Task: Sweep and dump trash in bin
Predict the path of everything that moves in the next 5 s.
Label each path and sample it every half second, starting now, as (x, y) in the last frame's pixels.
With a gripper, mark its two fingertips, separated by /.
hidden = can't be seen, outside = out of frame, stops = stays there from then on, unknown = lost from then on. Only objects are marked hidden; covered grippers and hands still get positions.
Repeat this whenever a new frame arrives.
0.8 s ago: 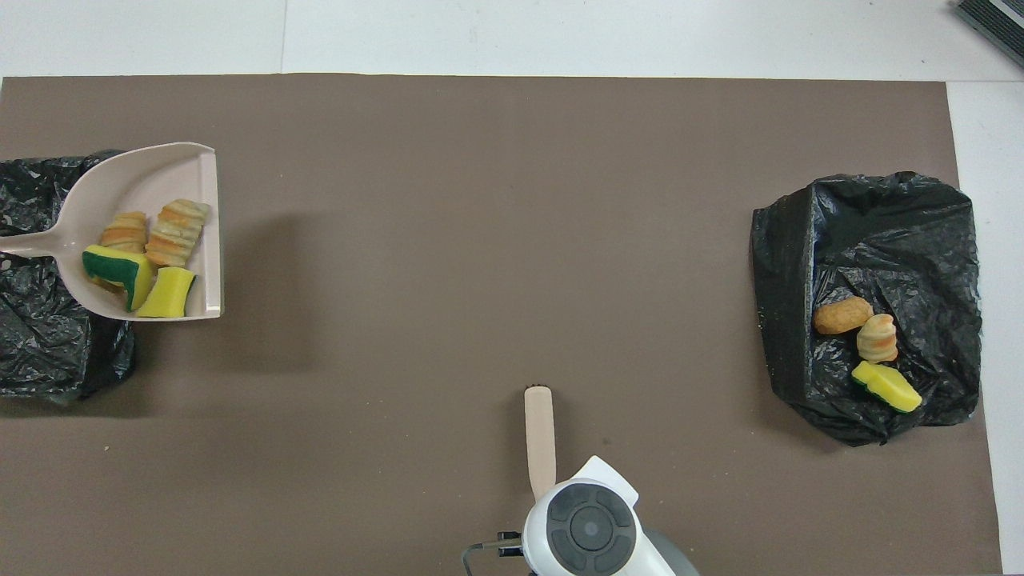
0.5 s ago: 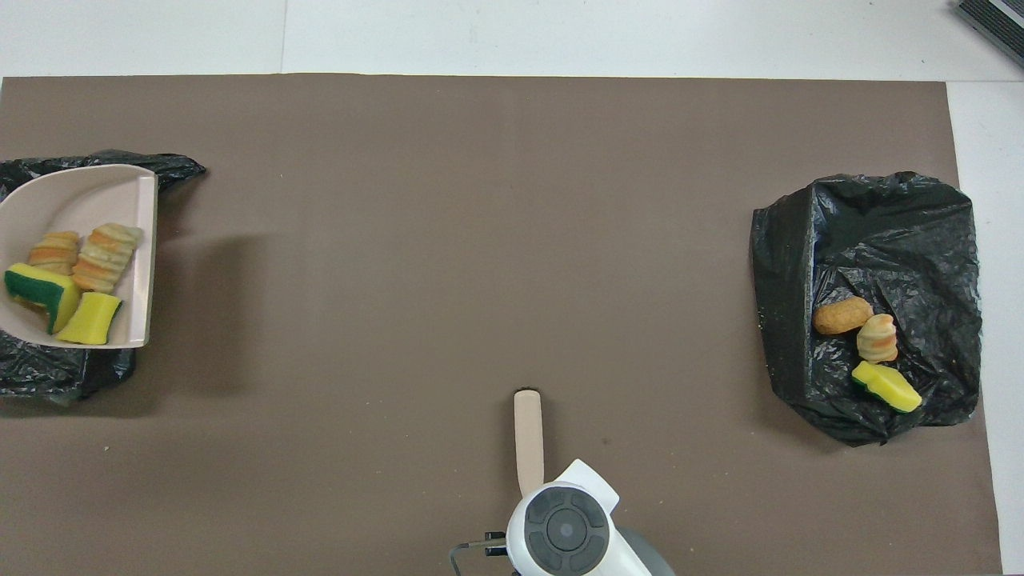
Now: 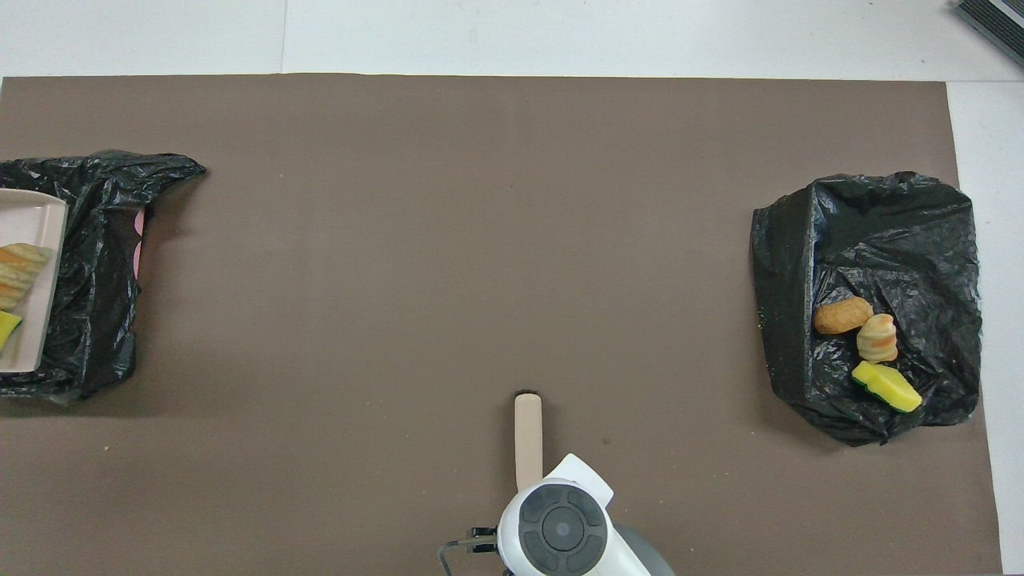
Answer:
beige dustpan: (16, 282) (5, 264) hidden hidden (43, 237) (130, 234) (220, 228) (354, 244) (474, 256) (525, 250) (523, 251)
large striped pastry: (16, 275) (8, 259) (74, 275) (74, 275) hidden (74, 275) hidden hidden (74, 275) stops
green and yellow sponge: hidden hidden (26, 311) (38, 333) (38, 333) (38, 333) hidden hidden (38, 333) stops
yellow sponge piece: (3, 330) hidden (19, 350) (13, 349) (13, 349) (13, 349) hidden hidden (13, 349) stops
robot's left gripper: outside outside outside outside outside (39, 312)/(18, 295) (170, 313)/(147, 304) (324, 339)/(300, 333) (479, 324)/(458, 322) (530, 320)/(510, 319) (528, 316)/(508, 315)
robot's right gripper: (556, 537)/(495, 540) (579, 486)/(510, 496) (683, 389)/(616, 411) (817, 326)/(753, 339) (885, 285)/(816, 296) (985, 265)/(902, 271) (1009, 270)/(922, 267) (1017, 269)/(930, 266) outside/(950, 267) outside/(956, 276) outside/(946, 275)

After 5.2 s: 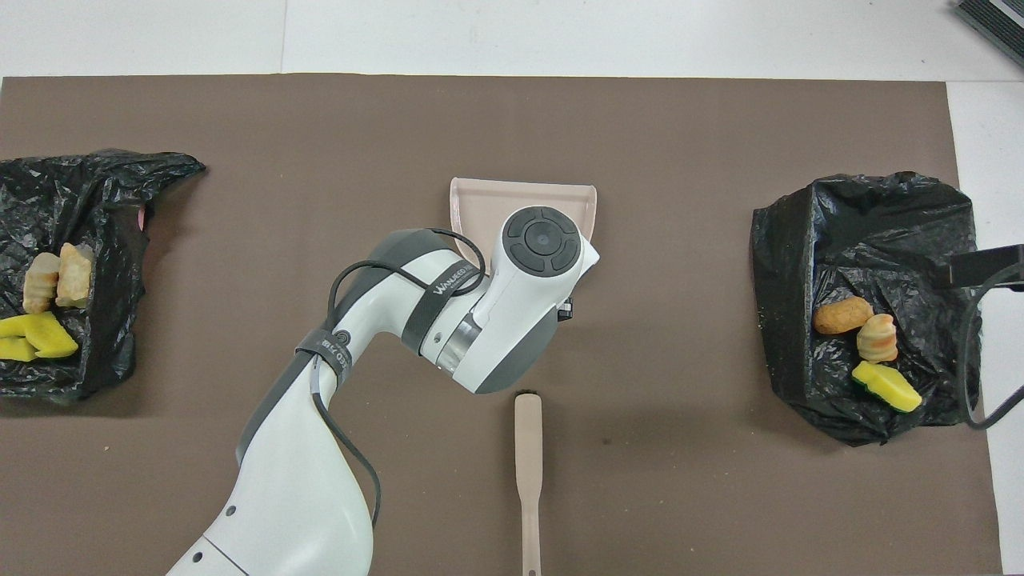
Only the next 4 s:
robot's left gripper: (527, 317)/(507, 316) (527, 291)/(465, 291) (458, 245)/(393, 255) (328, 201)/(259, 210) (208, 208)/(132, 207) (95, 222)/(12, 223) (89, 245)/(2, 246) (77, 272)/outside (78, 272)/outside

